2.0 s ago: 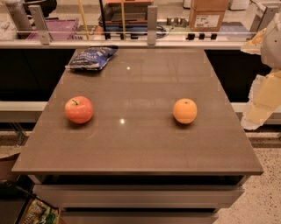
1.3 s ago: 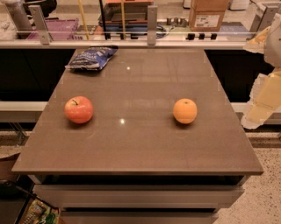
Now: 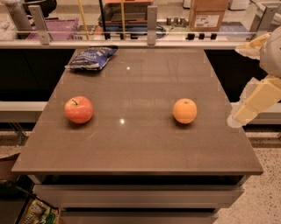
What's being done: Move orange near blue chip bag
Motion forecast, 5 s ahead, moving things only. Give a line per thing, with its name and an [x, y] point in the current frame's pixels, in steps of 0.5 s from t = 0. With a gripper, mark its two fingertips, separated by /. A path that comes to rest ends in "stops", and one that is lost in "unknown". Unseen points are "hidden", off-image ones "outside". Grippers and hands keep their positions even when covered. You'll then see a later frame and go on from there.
robot gripper: [231, 124]/[236, 49] [225, 128]/[232, 54] [217, 134]/[227, 63] [214, 135]/[225, 72] [209, 133]/[222, 77] [198, 135]/[211, 80] [188, 136]/[202, 84] [185, 134]/[198, 86] [182, 130]/[194, 89] [180, 122]/[185, 97] [178, 119]/[181, 100]

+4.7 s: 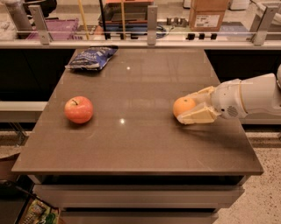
orange: [185, 109] [184, 110] [180, 104] [175, 94] [170, 85] [160, 73] [150, 61] [140, 55] [133, 54] [130, 56] [126, 60]
robot gripper: [179, 119]/[181, 100] [178, 119]/[180, 100] [175, 113]/[177, 95] [170, 104]/[173, 86] [165, 95]/[169, 77] [154, 82]/[158, 66] [143, 70]/[148, 55] [133, 62]/[139, 49] [126, 60]/[132, 47] [123, 62]/[130, 49] [119, 65]/[126, 53]

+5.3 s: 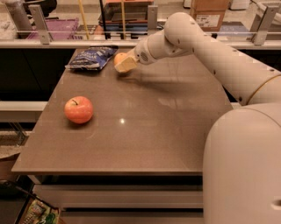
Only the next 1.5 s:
orange: [123, 63] [118, 63] [116, 63] [116, 63]
robot gripper: [116, 68]/[122, 56] [112, 69]/[118, 56] [110, 69]/[116, 56] [109, 69]/[115, 56]

